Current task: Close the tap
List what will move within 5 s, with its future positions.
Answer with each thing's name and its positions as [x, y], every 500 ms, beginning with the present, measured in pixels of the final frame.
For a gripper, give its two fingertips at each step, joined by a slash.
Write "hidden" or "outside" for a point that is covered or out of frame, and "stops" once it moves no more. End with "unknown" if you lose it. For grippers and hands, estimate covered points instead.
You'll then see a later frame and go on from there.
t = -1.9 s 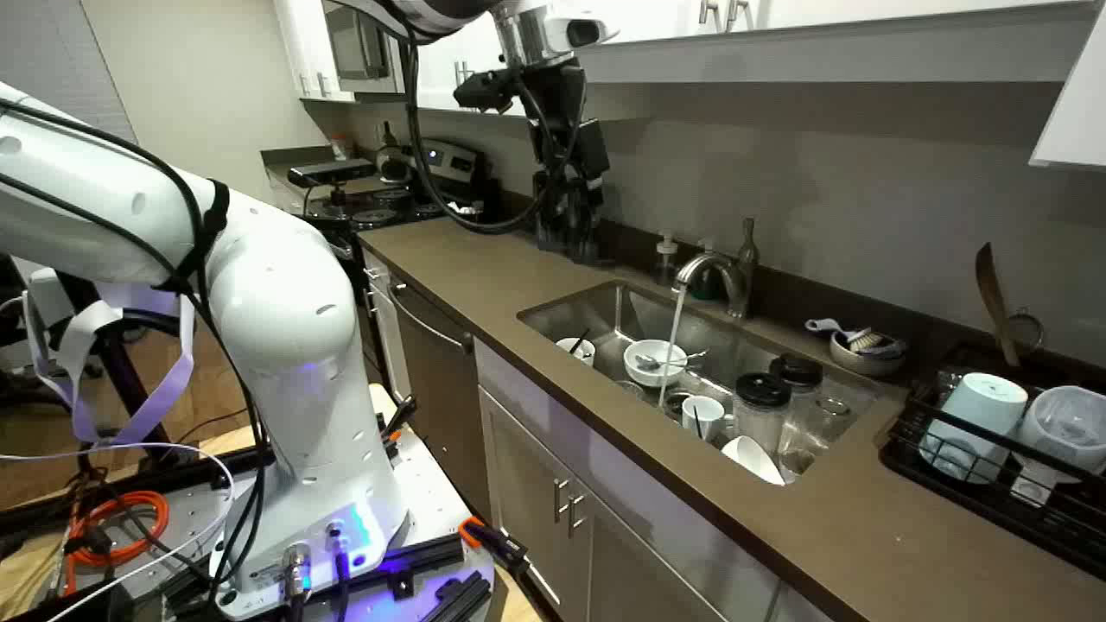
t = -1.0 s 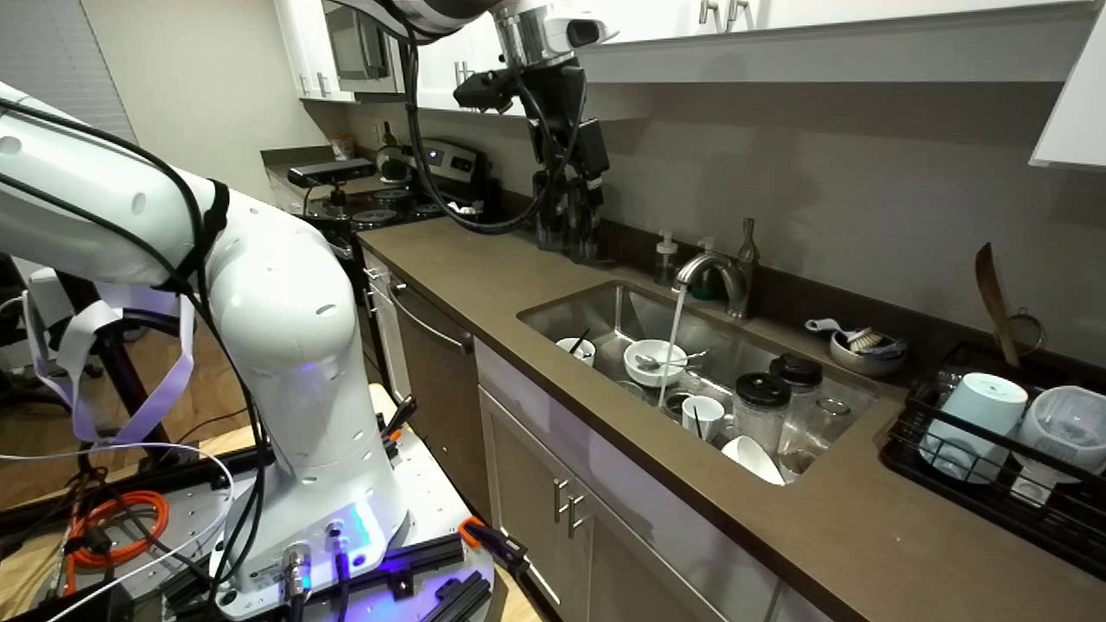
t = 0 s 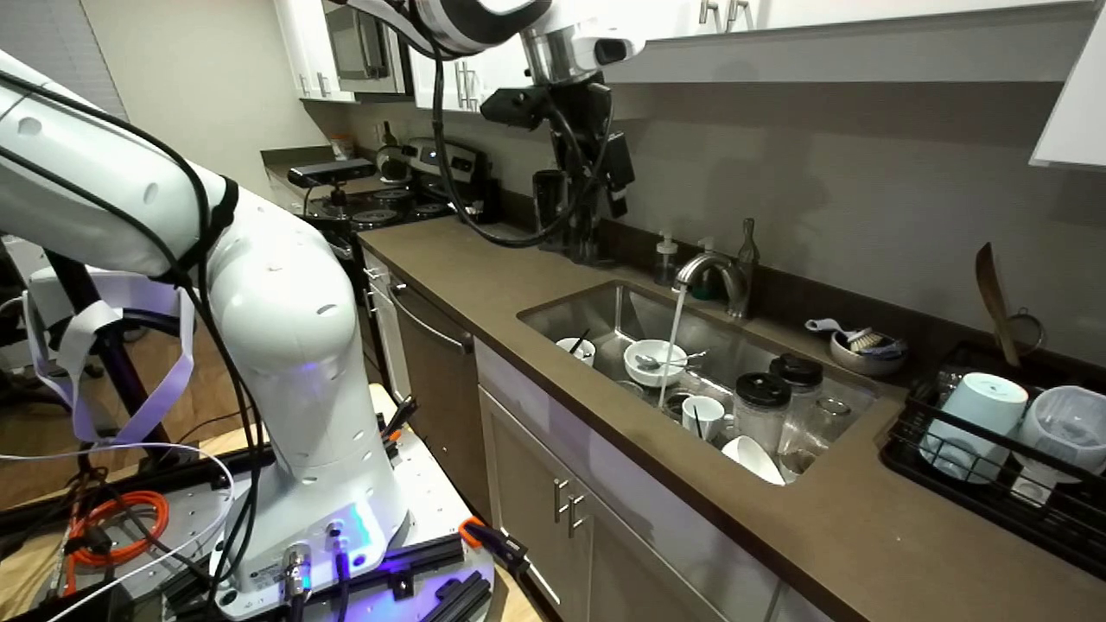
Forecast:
gripper: [619, 215]/[586, 202] [663, 224]/[625, 210] [688, 221]/[649, 205] [709, 209]/[669, 196] [714, 201]/[675, 188] [717, 209]/[678, 203] [718, 181]/[678, 186] [743, 189]/[702, 199] [771, 173]/[745, 179] [768, 179]/[763, 180] [765, 192]/[765, 192]

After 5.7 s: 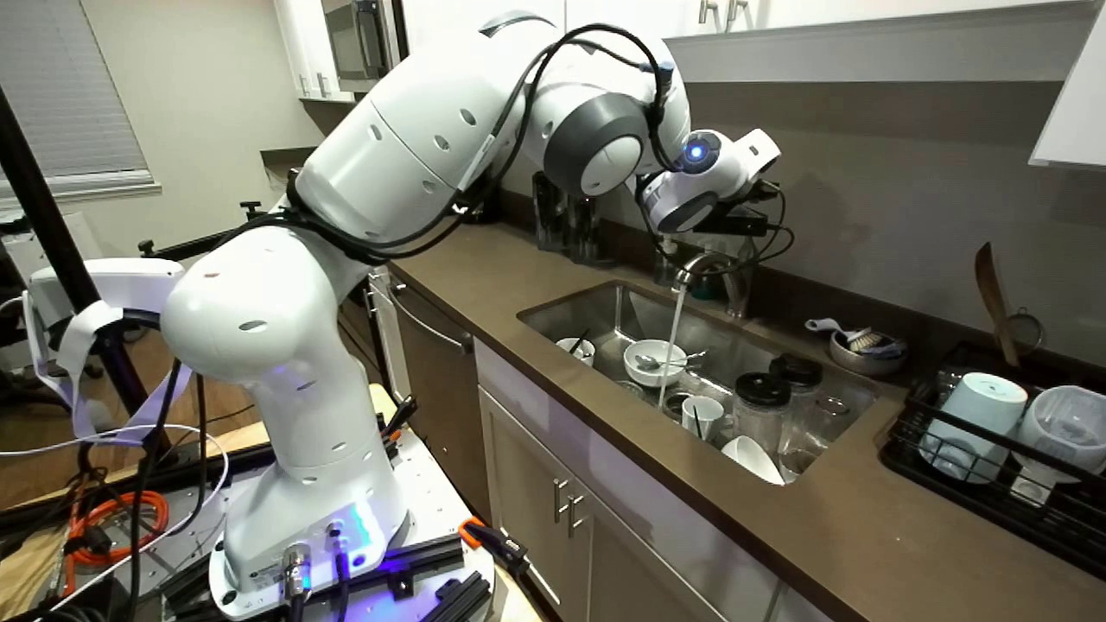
gripper: [756, 198]/[756, 198] [751, 197]/[751, 197] [747, 203]/[747, 203] [757, 205]/[756, 205] [757, 206]/[757, 206] [755, 212]/[755, 212] [756, 214]/[756, 214] [757, 217]/[757, 217] [757, 218]/[756, 218] stops

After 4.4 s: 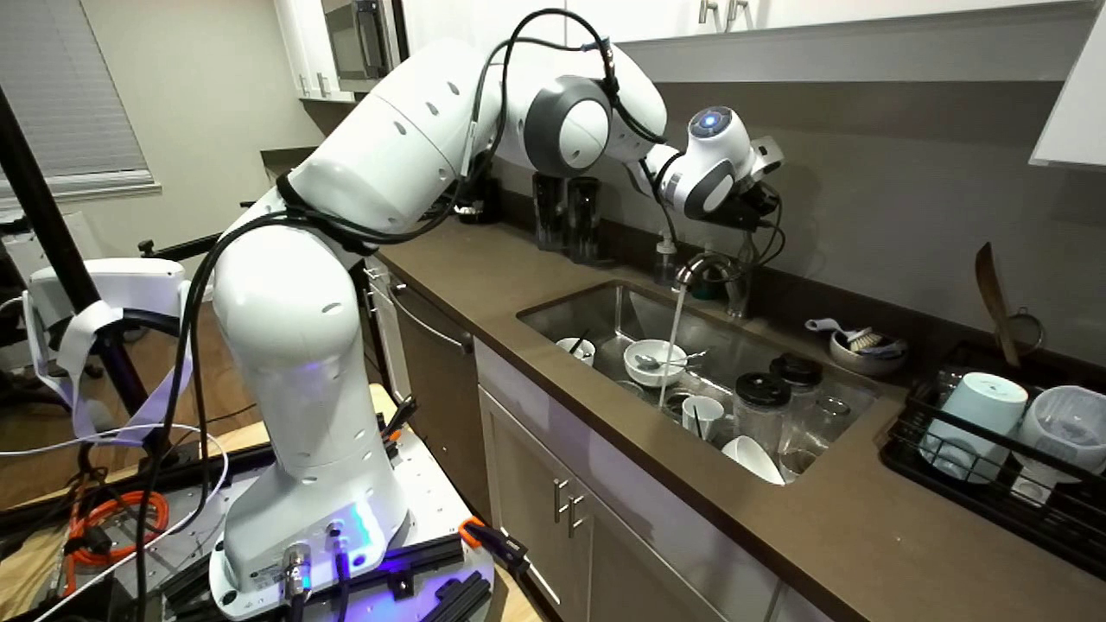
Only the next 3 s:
gripper: [757, 218]/[756, 218] [753, 221]/[752, 221] [745, 228]/[745, 228] [748, 221]/[748, 221] [766, 195]/[766, 195] [761, 185]/[761, 185] [748, 192]/[748, 192]

